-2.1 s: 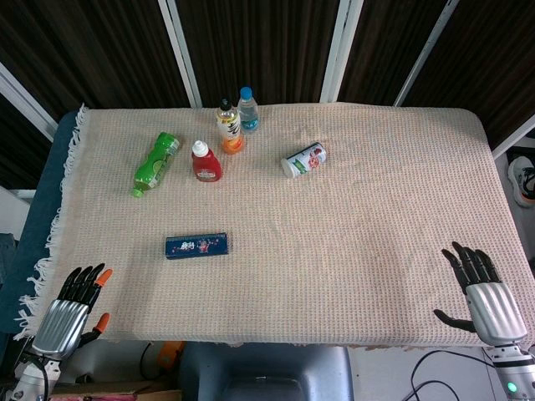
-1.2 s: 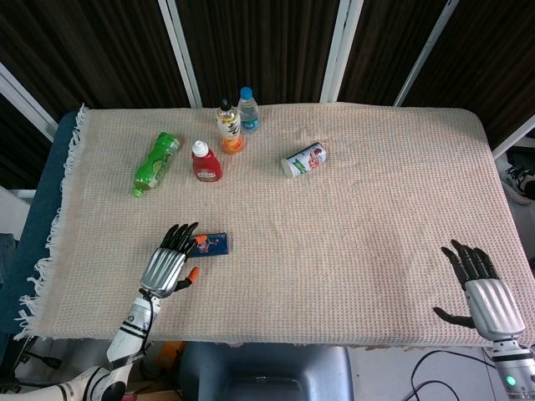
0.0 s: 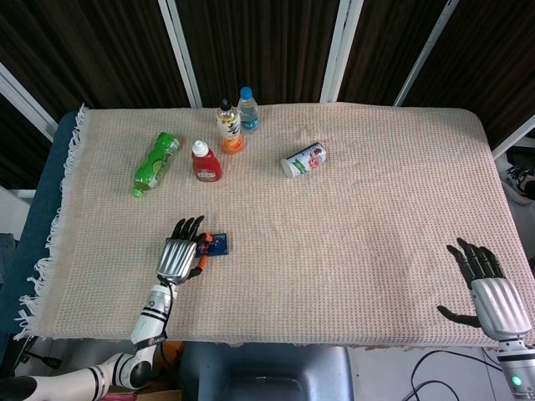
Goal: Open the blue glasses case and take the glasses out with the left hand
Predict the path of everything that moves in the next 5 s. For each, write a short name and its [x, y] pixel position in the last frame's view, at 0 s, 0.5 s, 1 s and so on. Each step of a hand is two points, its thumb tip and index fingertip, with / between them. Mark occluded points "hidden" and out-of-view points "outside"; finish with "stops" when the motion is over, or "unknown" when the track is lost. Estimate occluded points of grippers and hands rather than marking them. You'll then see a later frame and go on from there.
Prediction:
blue glasses case: [196, 246] [196, 246] [194, 245] [188, 242] [184, 239] [185, 239] [183, 240] [175, 251] [170, 275] [179, 290] [193, 298]
wire-frame glasses: hidden hidden hidden [187, 248] [183, 251] [183, 251] [182, 253] [180, 260] [181, 275] [190, 282] [199, 284]
left robot hand: [205, 257]/[211, 239] [205, 256]/[211, 240] [201, 249]/[206, 238] [196, 236]/[200, 222] [182, 232]/[188, 216] [160, 243]/[169, 236] [147, 254]/[156, 249] [145, 273]/[155, 270] [164, 307]/[174, 300] [188, 312]/[201, 301] [207, 305]/[221, 292]

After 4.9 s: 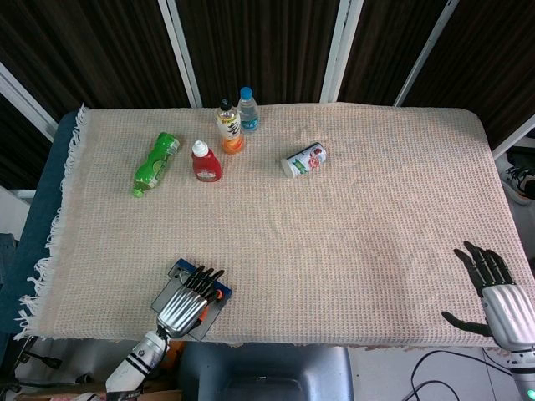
blue glasses case: [191, 299] [201, 293] [201, 293] [201, 293] [201, 293] [201, 294] [201, 294] [201, 294] [201, 291] [199, 282] [198, 274]
wire-frame glasses: [199, 285] [201, 278] [201, 278] [201, 278] [201, 278] [201, 279] [201, 279] [201, 279] [201, 276] [200, 268] [198, 260]
left robot hand: [206, 309]/[221, 296] [210, 287]/[223, 277] [211, 282]/[221, 268] [200, 277]/[208, 257] [197, 275]/[205, 258] [200, 275]/[207, 261] [201, 274]/[208, 262] [202, 274]/[208, 262] [202, 270]/[208, 259] [200, 263]/[207, 251] [198, 255]/[204, 244]

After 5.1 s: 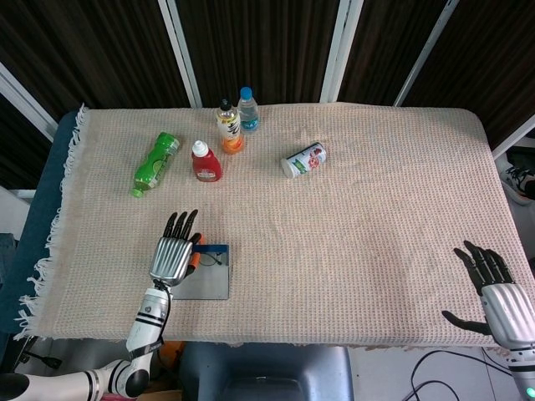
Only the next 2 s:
blue glasses case: [197, 272] [191, 262] [186, 252] [177, 238] [176, 242]
wire-frame glasses: [197, 259] [191, 262] [190, 281] stops
left robot hand: [197, 254]/[203, 242] [190, 246]/[196, 233] [183, 234]/[188, 222] [172, 223]/[174, 205] [169, 230]/[171, 204]

